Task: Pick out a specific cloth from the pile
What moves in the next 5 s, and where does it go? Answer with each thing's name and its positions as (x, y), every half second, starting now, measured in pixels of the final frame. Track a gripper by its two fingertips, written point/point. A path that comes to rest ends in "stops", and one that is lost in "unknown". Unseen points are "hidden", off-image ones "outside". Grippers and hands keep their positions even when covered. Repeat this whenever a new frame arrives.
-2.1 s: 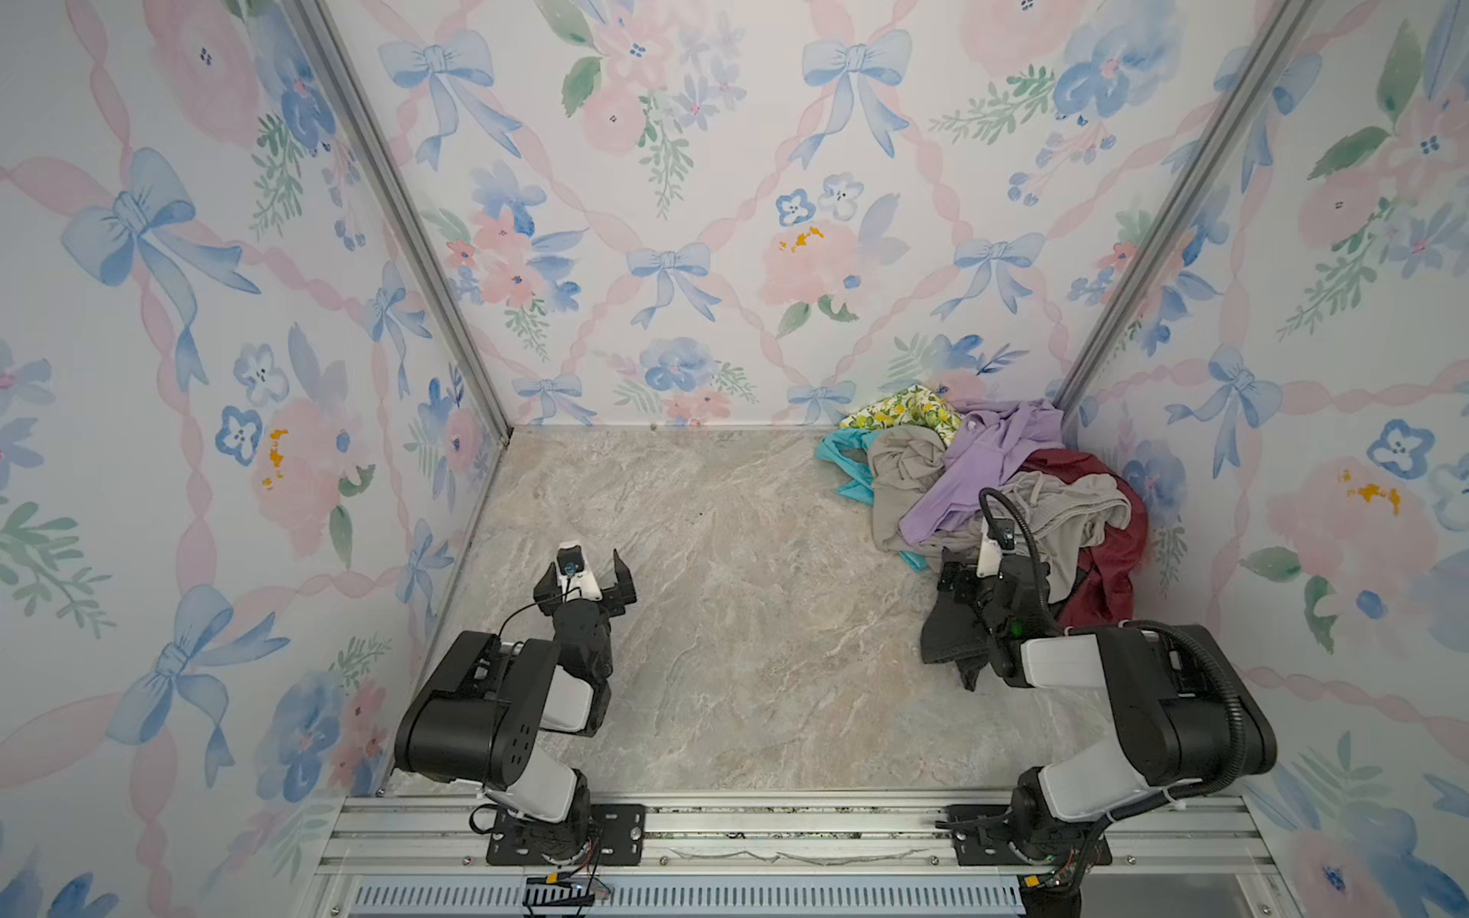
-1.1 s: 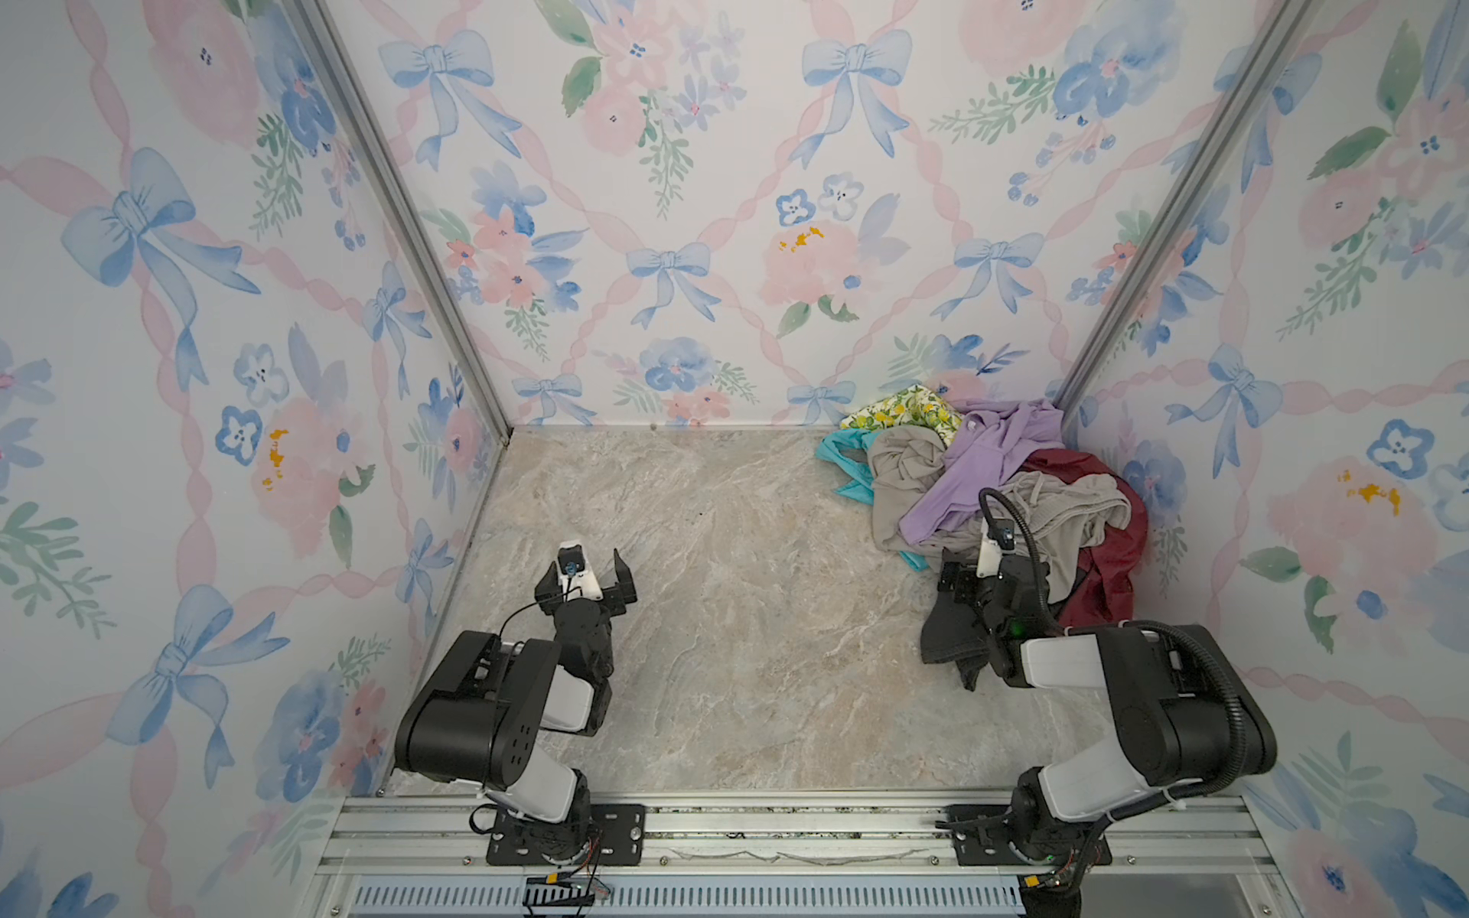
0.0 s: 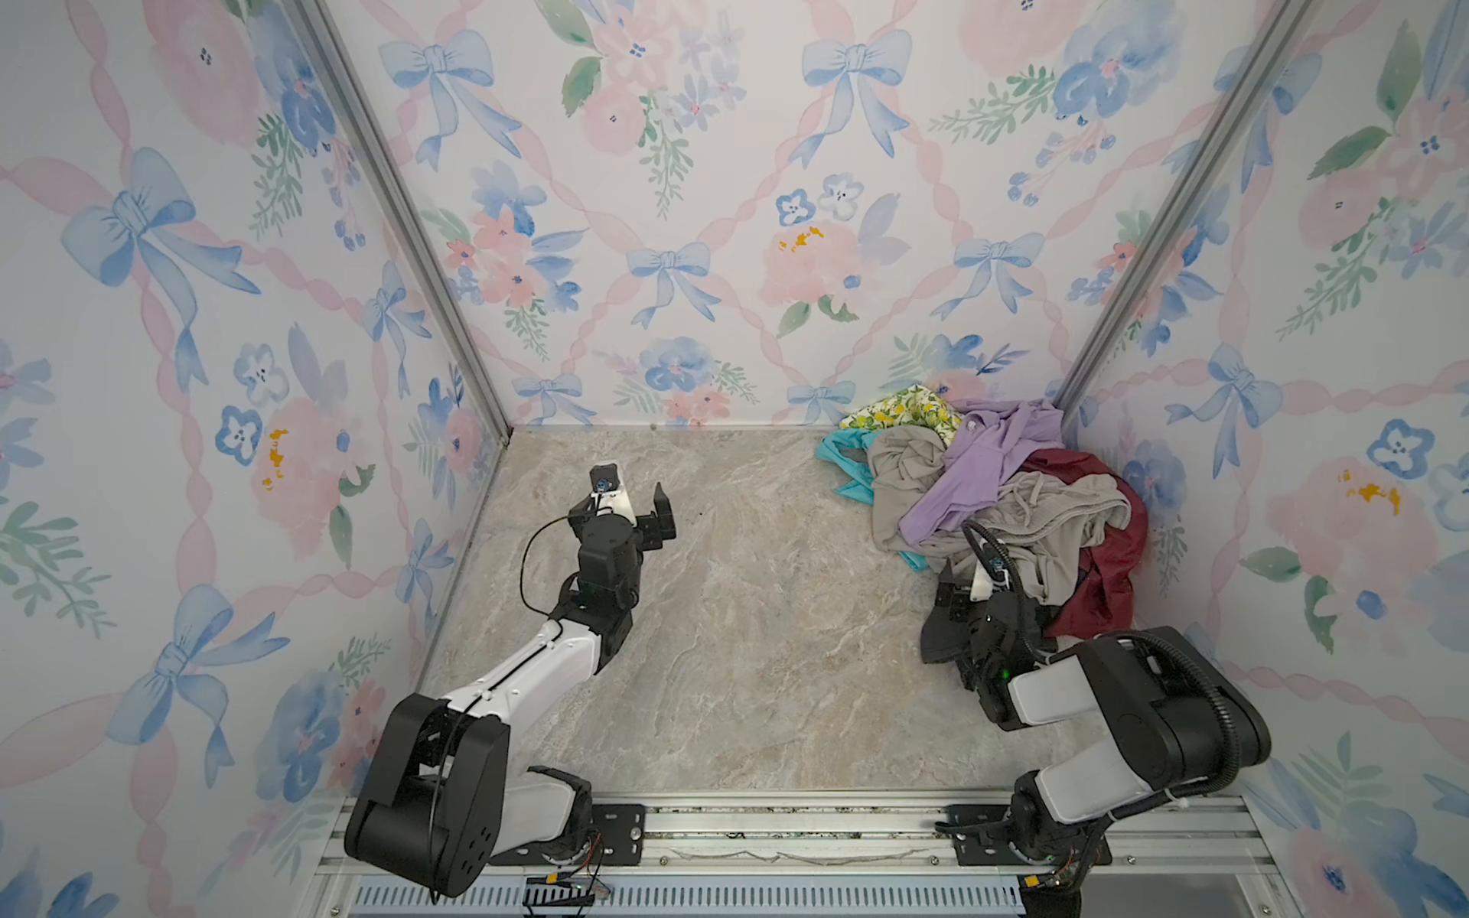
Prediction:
beige-grey cloth: (1051, 526) (1048, 524) (1045, 532) (1044, 538) (1045, 541) (1047, 544) (1038, 560) (1023, 577) stops
robot's left gripper: (598, 494)/(659, 487) (637, 495)/(695, 489) (716, 505)/(773, 516) (739, 522)/(794, 542) (742, 527)/(796, 549) (744, 530)/(797, 552) (744, 533)/(797, 555) (747, 535)/(799, 557) (789, 563)/(838, 594) (814, 590)/(860, 629) (810, 587)/(856, 628)
robot's right gripper: (947, 561)/(1007, 565) (939, 510)/(1005, 513) (979, 515)/(1047, 528) (961, 559)/(1024, 576) (939, 600)/(997, 623) (890, 580)/(935, 619) (887, 573)/(914, 630) (921, 517)/(943, 576) (1011, 473)/(1033, 523) (1045, 435)/(1063, 477) (1043, 433)/(1082, 463)

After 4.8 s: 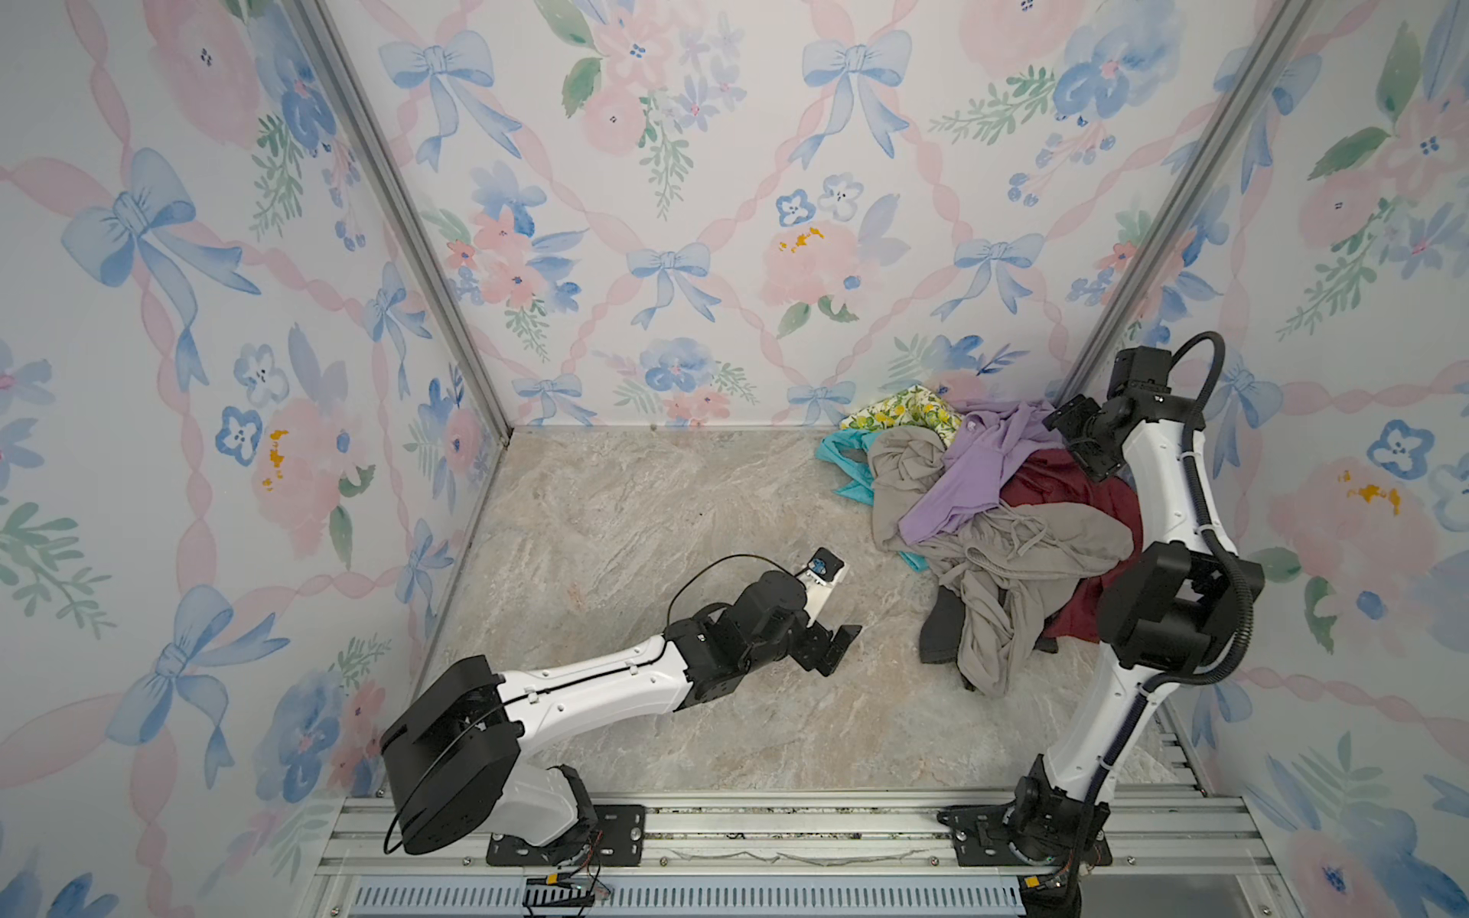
maroon cloth: (1081, 535) (1079, 535) (1076, 535) (1073, 527) (1069, 507) (1072, 456) (1062, 371) (1030, 389) (994, 472) (994, 491) (987, 484)
robot's left gripper: (811, 588)/(858, 629) (809, 587)/(856, 628) (808, 586)/(855, 627) (807, 586)/(853, 626) (805, 586)/(851, 626) (802, 583)/(848, 622) (791, 576)/(838, 612) (785, 551)/(836, 580) (843, 480)/(904, 508) (934, 444)/(986, 474) (956, 450)/(958, 451)
robot's right gripper: (1049, 426)/(1081, 462) (1037, 455)/(1079, 480) (1027, 484)/(1060, 501) (1033, 481)/(1037, 483) (1039, 441)/(1040, 442) (1079, 350)/(1081, 351) (1115, 237)/(1117, 238) (1038, 297)/(1040, 298) (992, 398)/(994, 398) (959, 412)/(960, 412) (988, 436)/(989, 437)

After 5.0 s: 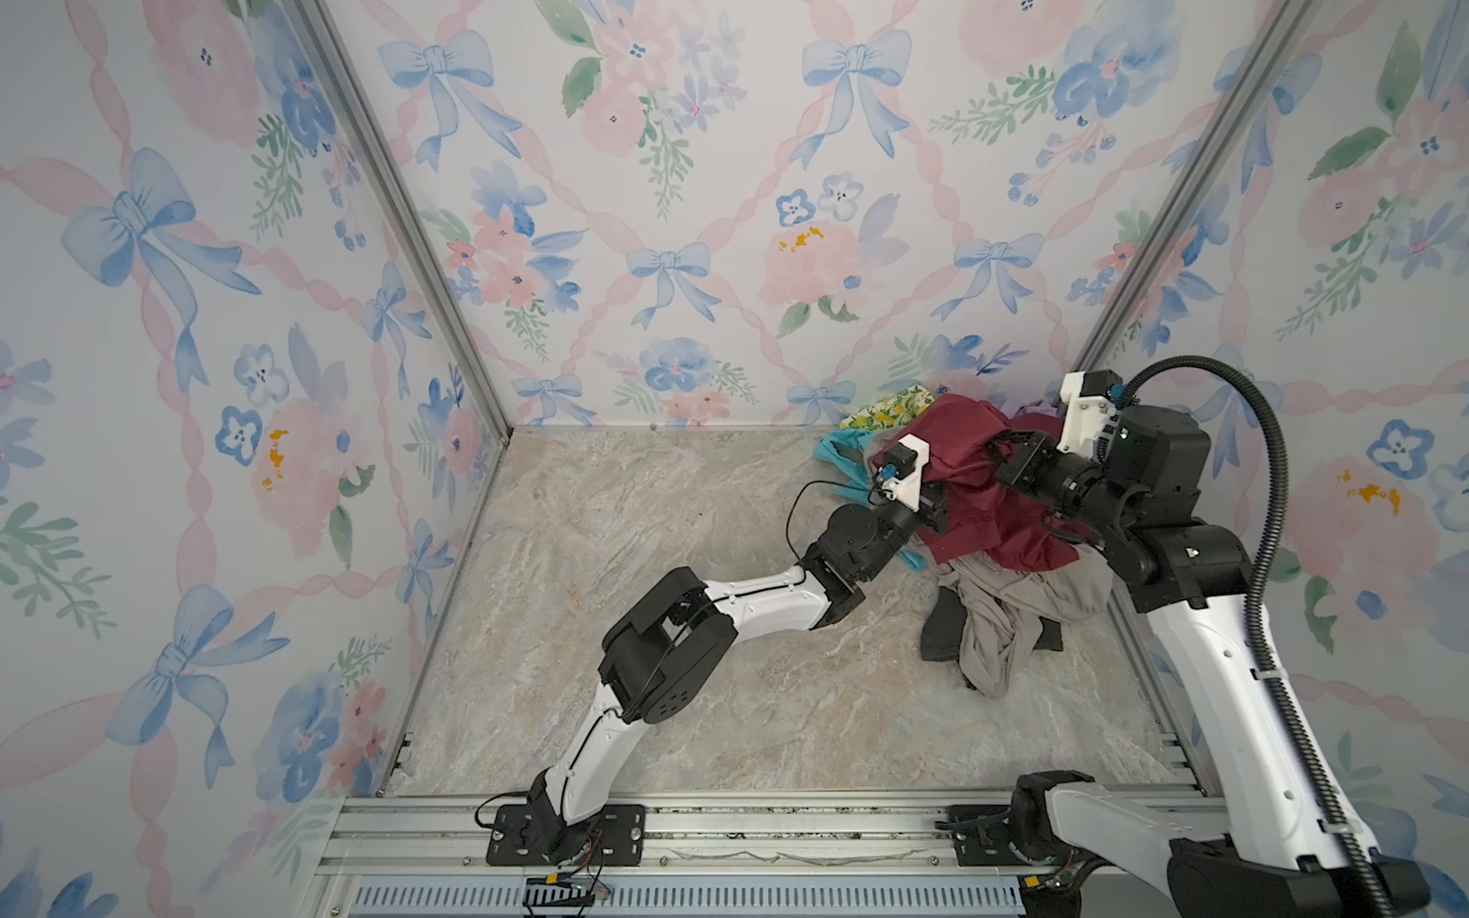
maroon cloth: (987, 484) (989, 453) (893, 386) (718, 344) (619, 413) (599, 474) (607, 508) (613, 525) (610, 515) (606, 503) (602, 502)
robot's left gripper: (956, 450)/(958, 451) (965, 393)/(967, 394) (884, 271)/(886, 272) (682, 234)/(685, 234) (578, 325)/(581, 324) (565, 400)/(567, 399) (594, 493)/(596, 492) (597, 514)/(599, 513) (591, 501)/(593, 501) (568, 497)/(603, 487) (557, 469)/(605, 456)
robot's right gripper: (988, 436)/(989, 437) (978, 458)/(1025, 472) (937, 484)/(998, 481) (915, 492)/(976, 485) (856, 515)/(913, 497) (835, 516)/(891, 496) (839, 521)/(895, 503) (850, 521)/(906, 507) (863, 518)/(917, 507) (871, 513)/(925, 505) (876, 509)/(930, 503)

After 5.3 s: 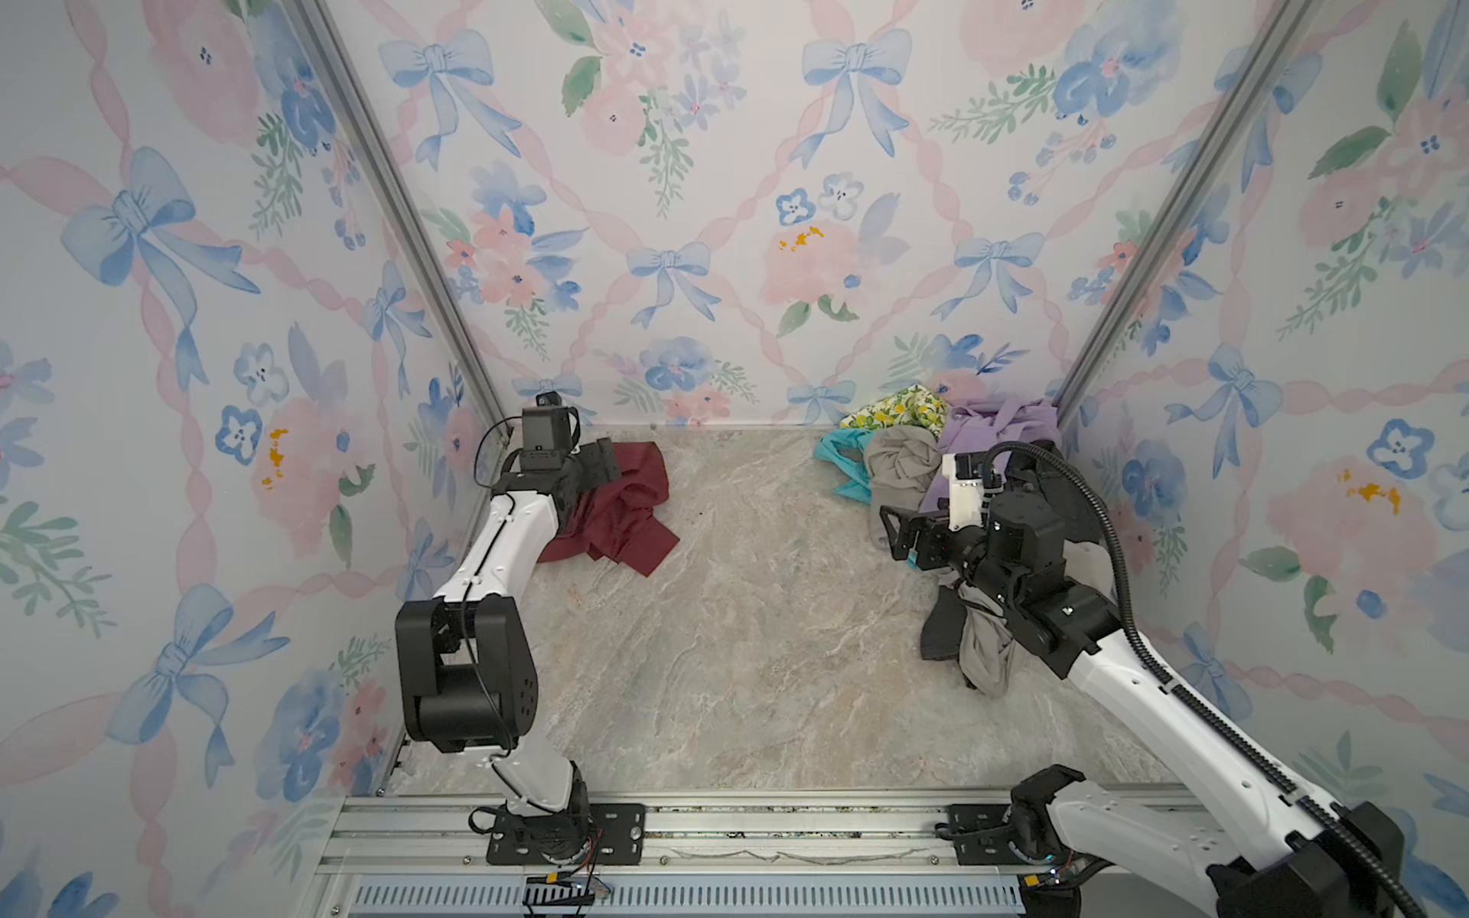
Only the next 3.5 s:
robot's left gripper: (557, 469)/(610, 455) (566, 488)/(627, 482) (557, 549)/(617, 539) (558, 561)/(619, 551) stops
robot's right gripper: (883, 509)/(938, 502) (950, 493)/(1014, 491) (959, 540)/(1023, 542) (966, 546)/(1030, 552) (965, 551)/(1026, 557) (945, 568)/(1003, 570) (949, 540)/(1004, 542) (941, 547)/(996, 548)

